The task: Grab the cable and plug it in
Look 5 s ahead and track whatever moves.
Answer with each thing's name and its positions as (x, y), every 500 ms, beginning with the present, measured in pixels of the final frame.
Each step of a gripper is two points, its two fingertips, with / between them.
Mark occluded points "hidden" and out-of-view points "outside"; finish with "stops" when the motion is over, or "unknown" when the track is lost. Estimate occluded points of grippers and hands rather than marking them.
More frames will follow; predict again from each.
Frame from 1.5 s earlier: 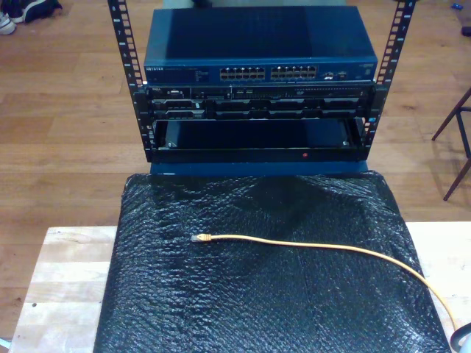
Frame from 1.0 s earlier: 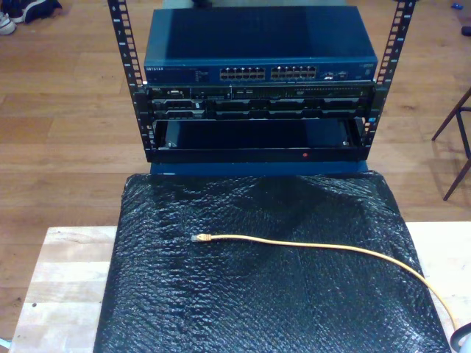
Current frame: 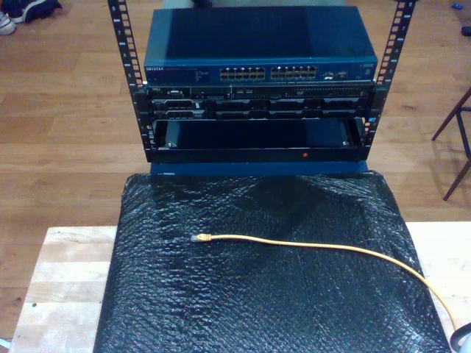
left gripper: outside outside outside outside outside outside outside outside (55, 316)/(30, 352) (67, 305)/(43, 352) (69, 306)/(46, 352)
right gripper: outside outside outside outside outside outside outside outside outside (371, 145)/(372, 190) (289, 168)/(291, 211)

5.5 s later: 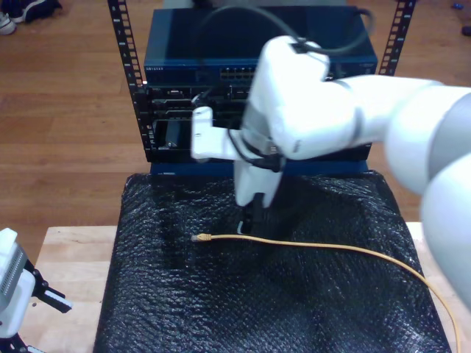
yellow ethernet cable: (347, 249) (347, 249) (347, 249) (347, 249) (347, 249) (347, 249) (347, 249) (352, 248) (363, 246) (371, 251) (374, 258)
left gripper: (70, 307)/(47, 352) (69, 307)/(47, 352) (75, 305)/(57, 352) (80, 303)/(67, 352) (84, 302)/(74, 352) (84, 302)/(74, 352) (84, 302)/(74, 352) (93, 290)/(83, 340) (116, 258)/(106, 311) (169, 228)/(159, 280) (208, 205)/(200, 254)
right gripper: (241, 197)/(241, 232) (222, 210)/(223, 243) (216, 217)/(217, 247) (210, 224)/(211, 251) (207, 229)/(207, 252) (206, 231)/(206, 249) (206, 233)/(206, 246) (213, 229)/(213, 239) (231, 215)/(231, 228) (268, 207)/(268, 221) (285, 204)/(285, 220)

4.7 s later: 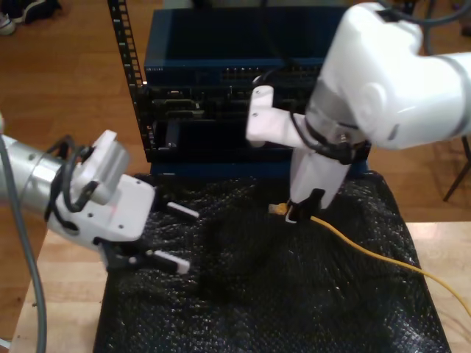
yellow ethernet cable: (374, 255) (375, 261) (375, 266) (368, 263) (364, 260) (363, 260) (363, 260) (364, 260) (364, 262) stops
left gripper: (198, 216)/(188, 267) (215, 197)/(208, 246) (231, 178)/(228, 224) (235, 175)/(233, 219) (238, 180)/(236, 215) (240, 185)/(238, 212) (240, 187)/(238, 209) (240, 190)/(238, 205) (241, 192)/(239, 205) (245, 191)/(243, 203) (247, 184)/(244, 193)
right gripper: (288, 205)/(288, 220) (283, 203)/(283, 220) (278, 201)/(278, 220) (258, 197)/(258, 217) (250, 192)/(251, 212) (248, 192)/(249, 211) (248, 193)/(249, 212) (249, 193)/(249, 213) (248, 182)/(252, 219) (261, 158)/(273, 218) (271, 137)/(287, 207)

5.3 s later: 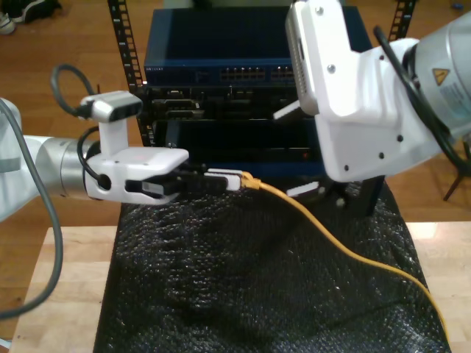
yellow ethernet cable: (357, 257) (352, 243) (349, 243) (348, 246) (346, 248) (345, 247) (346, 243) (348, 240) (350, 237) (354, 232) (358, 221)
left gripper: (242, 174)/(239, 182) (227, 156)/(224, 163) (223, 154)/(218, 161) (217, 152)/(213, 158) (213, 151)/(209, 157) (210, 150)/(206, 156) (209, 151)/(206, 156) (209, 151)/(205, 157) (209, 151)/(205, 157) (209, 151)/(205, 157) (204, 142)/(194, 149)
right gripper: (274, 117)/(288, 193) (230, 138)/(251, 222) (213, 131)/(233, 214) (218, 117)/(232, 193) (216, 123)/(226, 184) (214, 128)/(222, 178) (213, 133)/(219, 175) (213, 136)/(218, 173) (213, 139)/(217, 170) (213, 142)/(216, 167) (215, 138)/(217, 157)

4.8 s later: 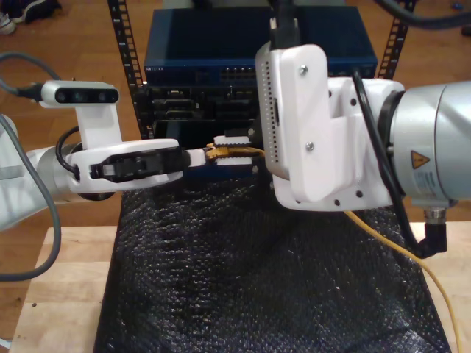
yellow ethernet cable: (359, 222) (357, 220) (363, 218) (403, 204) (424, 179) (425, 182) (424, 192) (421, 194) (421, 194) (424, 182) (428, 187)
left gripper: (208, 151)/(205, 157) (198, 129)/(178, 137) (177, 113)/(145, 123) (115, 125)/(95, 142) (81, 189)/(63, 225) (36, 276)/(20, 315) (3, 332)/(0, 352) outside outside outside outside
right gripper: (215, 141)/(217, 160) (215, 133)/(216, 151) (231, 125)/(230, 143) (309, 129)/(306, 144) (360, 148)/(358, 161) (370, 164)/(370, 177) (372, 179)/(372, 191) (369, 183)/(369, 195) (369, 185)/(369, 196) (368, 167)/(369, 179) (374, 166)/(374, 176)

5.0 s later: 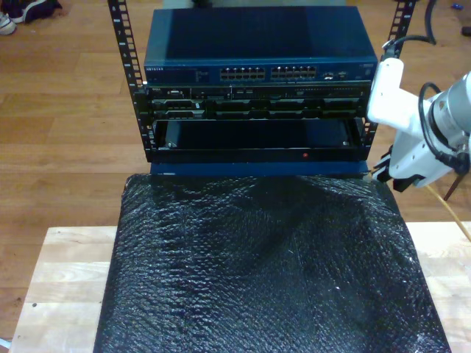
yellow ethernet cable: (428, 187) (411, 196) (415, 202) (415, 213) (411, 224) (407, 221) (405, 219) (404, 220) (402, 219) (400, 216) (403, 210)
right gripper: (374, 166)/(374, 176) (345, 145)/(344, 156) (340, 138)/(340, 148) (334, 134)/(334, 144) (326, 134)/(326, 144) (318, 124)/(318, 134) (318, 113)/(316, 123) (321, 108)/(317, 117) (319, 107)/(314, 115) (319, 100)/(314, 108) (330, 83)/(325, 90)

